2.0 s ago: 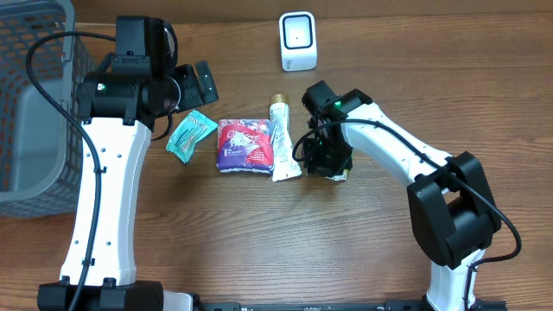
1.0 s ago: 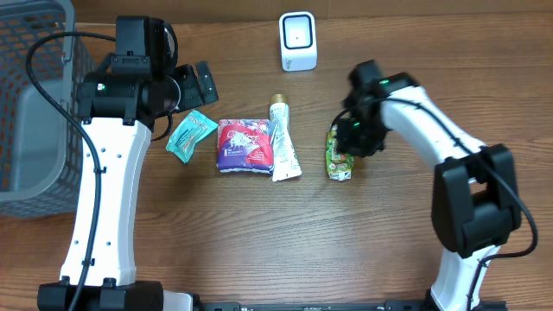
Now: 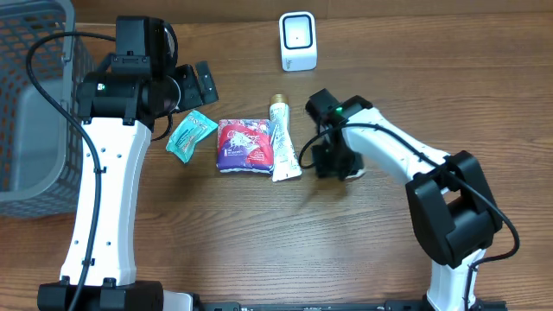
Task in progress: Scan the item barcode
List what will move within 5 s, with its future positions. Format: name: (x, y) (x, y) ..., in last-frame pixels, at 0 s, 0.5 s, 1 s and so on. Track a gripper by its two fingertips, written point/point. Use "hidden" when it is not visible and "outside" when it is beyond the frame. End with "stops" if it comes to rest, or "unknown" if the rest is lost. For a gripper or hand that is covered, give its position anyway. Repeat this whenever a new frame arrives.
green snack pouch: (348, 155) (362, 111) (361, 111) (360, 114) (353, 129) (351, 136) (348, 135) (341, 135) (326, 126) (330, 73) (335, 42)
robot's right gripper: (329, 173)/(343, 172) (374, 117)/(393, 123) (352, 109)/(373, 128) (358, 114)/(369, 124) (353, 144)/(369, 145) (344, 146)/(365, 148) (338, 146)/(360, 150) (345, 149)/(346, 149) (323, 137)/(324, 137) (331, 90)/(330, 90) (335, 55)/(334, 55)

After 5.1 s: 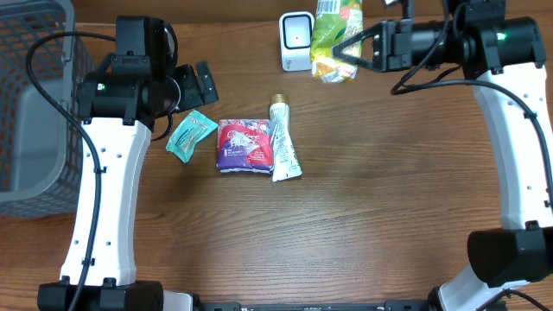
green snack pouch: (336, 36) hidden hidden (317, 29) (309, 29) (292, 31) (409, 83) (432, 109) (455, 136) (461, 141) (462, 141)
robot's right gripper: (331, 57)/(331, 57) (328, 35)/(329, 35) (330, 25)/(331, 24) (327, 35)/(328, 34) (326, 43)/(326, 43) (313, 62)/(314, 61) (407, 101)/(408, 101) (450, 141)/(451, 142) (443, 137)/(462, 164) (386, 109)/(415, 122) (301, 135)/(326, 134)

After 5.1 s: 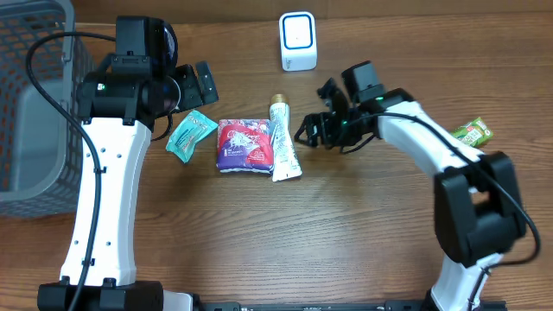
white tube with gold cap: (283, 139) (283, 139) (283, 139) (291, 137) (313, 134) (335, 114) (348, 95) (349, 41) (336, 13) (323, 19) (316, 33)
robot's right gripper: (294, 142)/(318, 140) (281, 145)/(298, 146) (282, 152)/(293, 154) (289, 153)/(290, 154) (321, 157)/(322, 157) (334, 134)/(334, 134) (347, 125)/(347, 125) (350, 63)/(351, 63) (340, 21)/(341, 21) (335, 36)/(335, 35) (334, 48)/(334, 48)

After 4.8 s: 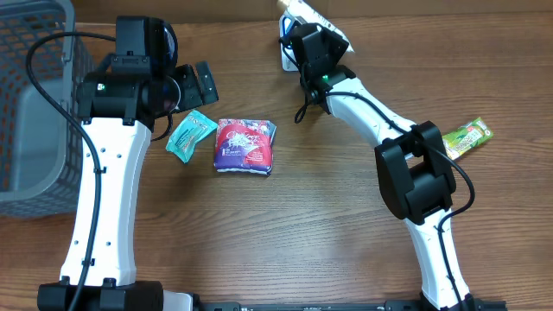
green snack pouch: (462, 141) (462, 141) (462, 141) (462, 141) (468, 148) (482, 167) stops
white tube with gold cap: (316, 24) (339, 42) (408, 58) (455, 82) (459, 118) (467, 142) stops
purple and red packet: (245, 147) (245, 147) (245, 147) (245, 147) (245, 147) (245, 147) (245, 147) (245, 147) (249, 146) (282, 142) (313, 137)
robot's right gripper: (333, 38)/(334, 38) (328, 56)/(329, 56) (340, 83)/(341, 83) (443, 101)/(443, 101) (444, 120)/(446, 124) (447, 123)/(472, 155) (346, 88)/(379, 106) (264, 148)/(289, 155) (268, 156)/(271, 157) (311, 155)/(311, 155) (345, 152)/(363, 154)

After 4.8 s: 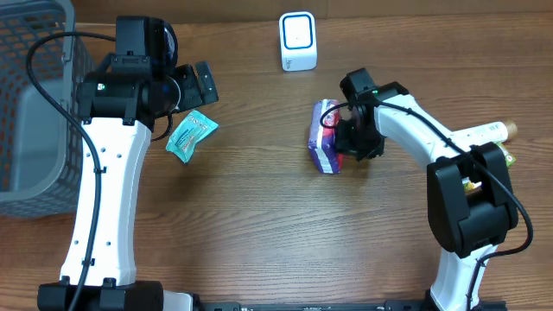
purple and red packet: (326, 136) (288, 137) (288, 138) (290, 137) (299, 135) (303, 139) (274, 134) (262, 148) (272, 158) (283, 157) (289, 156)
robot's right gripper: (343, 151)/(357, 153) (349, 142)/(369, 142) (279, 127)/(307, 119) (252, 131)/(282, 122) (274, 133)/(292, 124) (291, 135)/(291, 135) (276, 109)/(276, 109) (263, 145)/(263, 145) (304, 139)/(314, 146) (325, 120)/(354, 120) (275, 154)/(290, 149)

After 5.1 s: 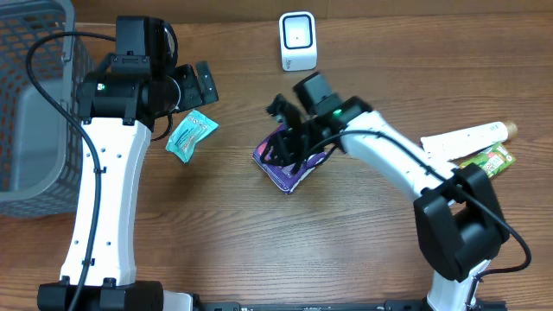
purple and red packet: (289, 156) (286, 154) (293, 137) (296, 127) (296, 127) (294, 126) (297, 133) (296, 133) (295, 134) (295, 133) (298, 128)
robot's right gripper: (262, 161)/(268, 159) (273, 193)/(273, 193) (321, 154)/(321, 154) (315, 106)/(342, 119) (305, 120)/(332, 140) (290, 140)/(310, 152) (307, 149)/(325, 151) (315, 133)/(338, 135) (309, 143)/(329, 150) (302, 149)/(309, 154) (310, 150)/(313, 152)

